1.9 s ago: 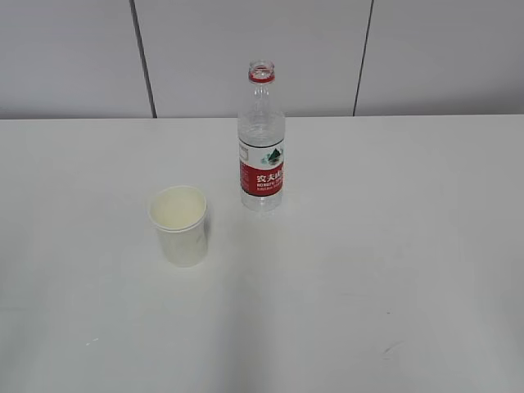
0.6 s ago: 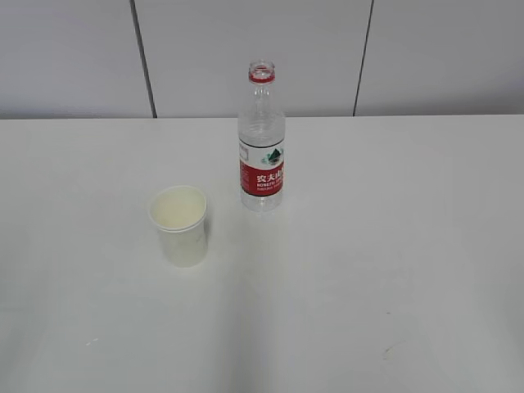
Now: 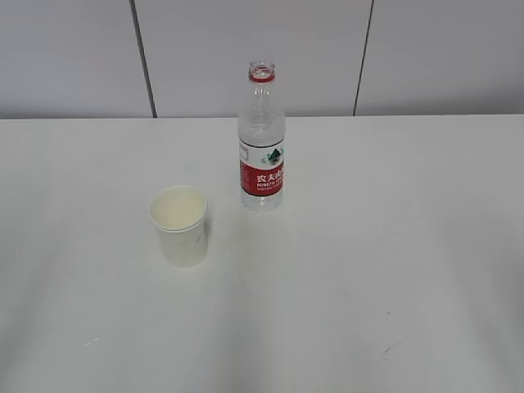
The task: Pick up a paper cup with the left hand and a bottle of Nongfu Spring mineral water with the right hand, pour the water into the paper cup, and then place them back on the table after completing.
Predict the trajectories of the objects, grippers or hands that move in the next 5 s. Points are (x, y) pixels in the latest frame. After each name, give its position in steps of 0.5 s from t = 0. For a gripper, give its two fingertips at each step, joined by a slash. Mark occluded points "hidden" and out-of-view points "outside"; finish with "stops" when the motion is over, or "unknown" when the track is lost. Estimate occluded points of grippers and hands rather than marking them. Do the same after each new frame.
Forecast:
white paper cup: (179, 225) (179, 225) (179, 225) (179, 225) (179, 225) (179, 225) (181, 224) (185, 223) (183, 220) (176, 214) (171, 210)
robot's left gripper: outside outside (35, 160)/(76, 168) (104, 208)/(137, 221) (114, 241)/(140, 257) (132, 239)/(160, 260) (154, 224)/(180, 245) (176, 221)/(201, 243) (175, 226)/(198, 243) (169, 222)/(190, 235) (165, 220)/(185, 230)
robot's right gripper: outside (517, 124)/outside (390, 142)/(437, 124) (338, 172)/(377, 153) (316, 181)/(351, 161) (308, 189)/(341, 169) (306, 185)/(340, 166) (306, 184)/(340, 164) (304, 177)/(339, 158) (290, 179)/(322, 161) (279, 199)/(309, 179)

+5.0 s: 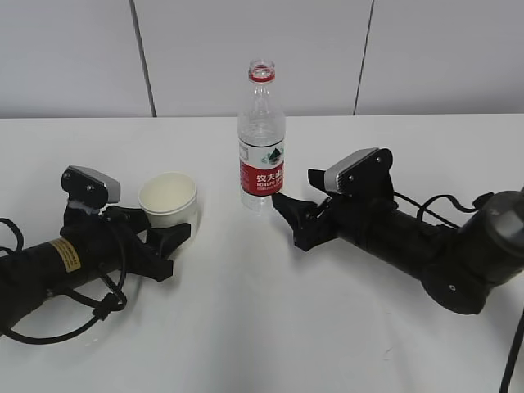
white paper cup: (170, 210) (170, 210) (170, 210) (170, 209) (172, 205) (177, 192) (183, 198) (186, 209) (184, 213) stops
clear water bottle with red label: (262, 142) (262, 142) (263, 142) (265, 140) (258, 144) (250, 137) (250, 131) (253, 132) (254, 128) (255, 127) (255, 118)
robot's left gripper: (165, 220)/(185, 230) (165, 220)/(185, 230) (165, 220)/(185, 230) (165, 219)/(185, 230) (168, 207)/(187, 218) (170, 204)/(188, 218) (181, 205)/(198, 219) (182, 217)/(198, 232) (176, 220)/(193, 233) stops
robot's right gripper: (278, 199)/(307, 178) (256, 179)/(288, 158) (244, 175)/(274, 155) (250, 166)/(273, 152) (247, 176)/(267, 160) (248, 164)/(264, 139) (258, 159)/(268, 128) (270, 152)/(276, 121) (272, 136)/(274, 104) (274, 133)/(272, 101) (275, 120)/(272, 89)

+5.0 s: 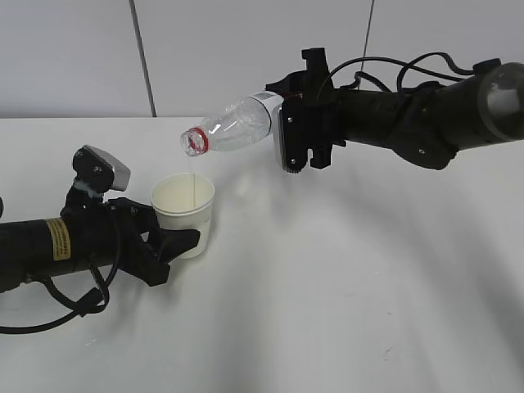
white paper cup: (183, 214) (184, 213) (185, 211) (185, 211) (184, 209) (173, 183) (166, 191) (162, 196) (163, 204) stops
clear water bottle with red label: (255, 118) (255, 122) (255, 124) (255, 123) (255, 118) (255, 88) (250, 102) (247, 126) (245, 142) (242, 149) (242, 150)
robot's left gripper: (176, 222)/(193, 236) (178, 219)/(195, 233) (179, 218)/(196, 232) (179, 218)/(196, 232) (179, 215)/(196, 228) (169, 191)/(188, 202) (164, 198)/(184, 208) (157, 205)/(178, 214) (159, 217)/(181, 227) (149, 229)/(174, 241) (126, 232)/(153, 244)
robot's right gripper: (275, 120)/(272, 89) (277, 120)/(271, 89) (277, 119)/(271, 89) (277, 119)/(270, 89) (278, 117)/(274, 86) (271, 121)/(286, 95) (241, 135)/(260, 119) (233, 157)/(251, 145) (231, 172)/(249, 159) (223, 186)/(246, 160) (235, 183)/(259, 156)

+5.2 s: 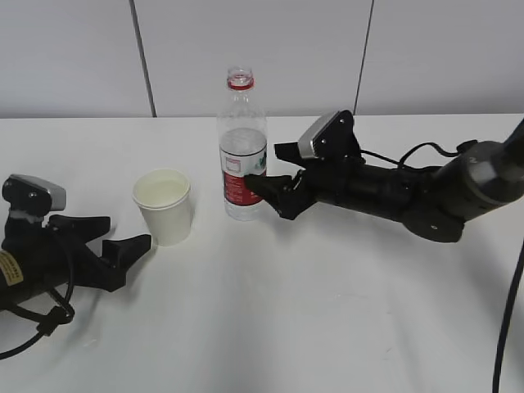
robot's left gripper: (115, 228)/(143, 240) (45, 203)/(78, 208) (3, 183)/(41, 185) (22, 153)/(60, 159) outside/(31, 158) outside/(28, 146) outside outside outside stops
robot's right gripper: (252, 179)/(278, 153) (332, 146)/(360, 128) (428, 131)/(462, 123) (473, 115)/(512, 107) (509, 130)/outside (508, 92)/outside outside outside outside stops

